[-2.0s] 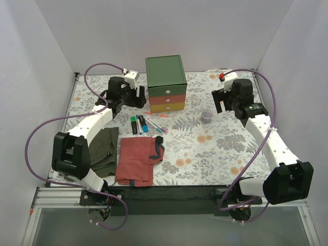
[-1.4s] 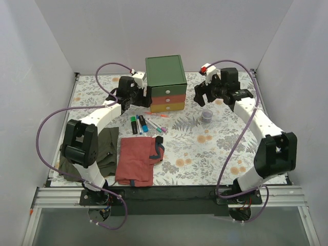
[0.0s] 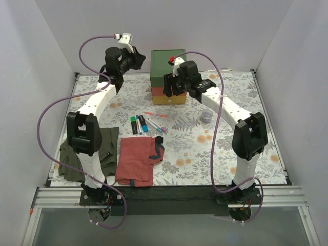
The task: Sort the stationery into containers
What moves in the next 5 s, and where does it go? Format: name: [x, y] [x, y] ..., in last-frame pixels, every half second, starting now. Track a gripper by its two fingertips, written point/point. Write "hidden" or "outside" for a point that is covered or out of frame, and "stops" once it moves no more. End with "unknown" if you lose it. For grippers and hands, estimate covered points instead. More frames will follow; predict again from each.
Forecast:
green drawer: [169, 76] [169, 76] [169, 76] [169, 76] [169, 76] [169, 75] [169, 75] [169, 75] [168, 78] [167, 83] [164, 86]
robot's left gripper: [143, 56]/[145, 57] [151, 55]/[152, 55] [132, 55]/[143, 54] [129, 59]/[140, 58] [129, 59]/[140, 58] [130, 60]/[141, 59] [131, 61]/[142, 59] [132, 62]/[142, 60] [132, 62]/[143, 60] [134, 64]/[145, 63] [131, 59]/[142, 58]
robot's right gripper: [164, 92]/[173, 88] [160, 88]/[168, 87] [161, 88]/[170, 87] [166, 82]/[174, 82] [166, 85]/[173, 84] [167, 84]/[173, 83] [168, 82]/[173, 81] [169, 81]/[173, 81] [167, 85]/[171, 84] [166, 93]/[170, 92] [162, 96]/[165, 96]

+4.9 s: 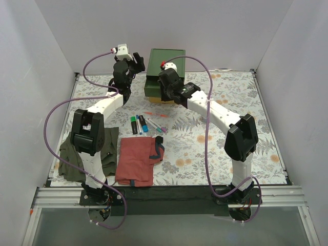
small clear purple-tinted jar: [207, 116] hidden [207, 116] [207, 116] [207, 116] [207, 116] [207, 116] [207, 116] [207, 112] [208, 85] [180, 84]
robot's left gripper: [131, 59]/[142, 57] [131, 59]/[142, 58] [120, 58]/[134, 56] [83, 69]/[98, 63] [93, 77]/[107, 73] [97, 81]/[111, 78] [98, 80]/[112, 78] [99, 81]/[114, 78] [102, 80]/[117, 78] [103, 80]/[118, 78] [107, 82]/[121, 80]
robot's right gripper: [162, 96]/[165, 95] [160, 104]/[167, 102] [165, 102]/[177, 96] [208, 114]/[217, 103] [206, 120]/[211, 109] [205, 114]/[210, 104] [205, 117]/[210, 106] [202, 120]/[207, 109] [204, 120]/[208, 112] [206, 97]/[212, 87] [180, 86]/[183, 74]

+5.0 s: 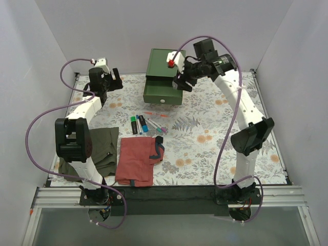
green drawer: [163, 91] [163, 91] [163, 91] [163, 91] [163, 91] [163, 91] [163, 91] [164, 89] [164, 79] [164, 76] [165, 74]
small clear purple-tinted jar: [177, 85] [174, 87] [172, 90] [172, 90] [172, 90] [172, 90] [172, 90] hidden hidden hidden hidden
robot's left gripper: [107, 83]/[121, 81] [108, 88]/[122, 85] [109, 88]/[123, 85] [109, 87]/[123, 85] [110, 86]/[123, 84] [108, 86]/[122, 83] [104, 88]/[118, 85] [102, 92]/[117, 89] [105, 93]/[119, 90] [109, 95]/[122, 92] [124, 85]/[125, 84]
robot's right gripper: [178, 88]/[181, 76] [173, 91]/[175, 79] [171, 94]/[173, 83] [170, 93]/[173, 82] [168, 94]/[173, 78] [174, 82]/[174, 81] [167, 117]/[167, 117] [164, 100]/[164, 100] [169, 87]/[169, 87] [170, 80]/[170, 80] [193, 94]/[199, 92]

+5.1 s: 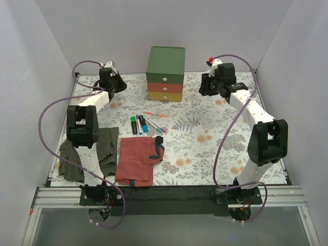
green-topped three-drawer organizer: [166, 74] [168, 74] [171, 73] [173, 74] [176, 75] stops
green drawer: [165, 73] [168, 73] [171, 73] [173, 73] [176, 75] stops
orange-red drawer: [166, 84] [168, 83] [171, 83] [173, 84] [176, 85] stops
robot's left gripper: [125, 85]/[126, 85] [146, 88]/[147, 88] [153, 88]/[154, 88] [156, 98]/[157, 97] [161, 104]/[162, 104] [136, 101]/[148, 103] [136, 108]/[147, 112] stops
robot's right gripper: [198, 91]/[205, 90] [192, 86]/[195, 86] [187, 85]/[190, 85] [190, 97]/[192, 97] [191, 98]/[194, 98] [196, 121]/[202, 120] [180, 99]/[189, 97] [177, 90]/[183, 90] [172, 94]/[179, 93] [173, 93]/[181, 92] [175, 93]/[182, 92]

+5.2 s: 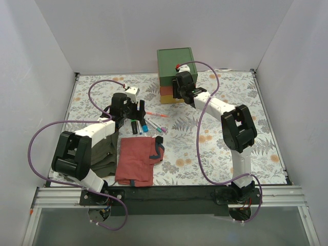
green-topped three-drawer organizer: [177, 75] [175, 74] [172, 72] [172, 71] [171, 70] [172, 69] [175, 68] stops
green drawer: [178, 75] [175, 73] [172, 71] [172, 70] [171, 69] [172, 68] [174, 66] stops
orange-red drawer: [177, 85] [175, 83] [172, 81] [171, 80] [171, 79] [171, 78] [174, 77] stops
robot's left gripper: [133, 109]/[145, 113] [134, 110]/[145, 113] [134, 108]/[145, 111] [139, 96]/[140, 96] [133, 98]/[134, 98] [133, 101]/[134, 101] [133, 101]/[134, 101] [133, 102]/[135, 102] [134, 103]/[135, 103] [134, 103]/[135, 103] [138, 105]/[139, 105]
robot's right gripper: [176, 92]/[182, 92] [179, 93]/[179, 93] [173, 93]/[182, 91] [170, 86]/[176, 85] [168, 84]/[173, 83] [170, 84]/[174, 84] [175, 83]/[179, 82] [173, 83]/[178, 82] [176, 82]/[176, 82] [176, 90]/[180, 90] [175, 85]/[183, 83]

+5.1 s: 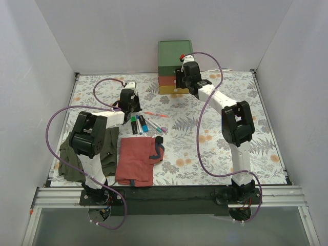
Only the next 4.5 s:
orange-red drawer: [176, 76] [176, 76] [176, 76] [175, 76] [175, 75] [175, 79] [173, 85] [172, 88] [171, 90] [171, 91]
robot's left gripper: [138, 104]/[139, 104] [138, 107]/[139, 107] [137, 109]/[138, 109] [137, 110]/[138, 110] [137, 110]/[138, 110] [137, 110]/[139, 110] [138, 110]/[139, 110] [138, 110]/[139, 110] [137, 110]/[140, 110] [132, 107]/[143, 107]
robot's right gripper: [177, 82]/[184, 81] [175, 81]/[182, 80] [172, 83]/[178, 82] [173, 81]/[178, 80] [174, 81]/[177, 80] [174, 86]/[177, 86] [172, 95]/[175, 94] [170, 99]/[172, 98] [168, 102]/[171, 101] [166, 106]/[175, 104]

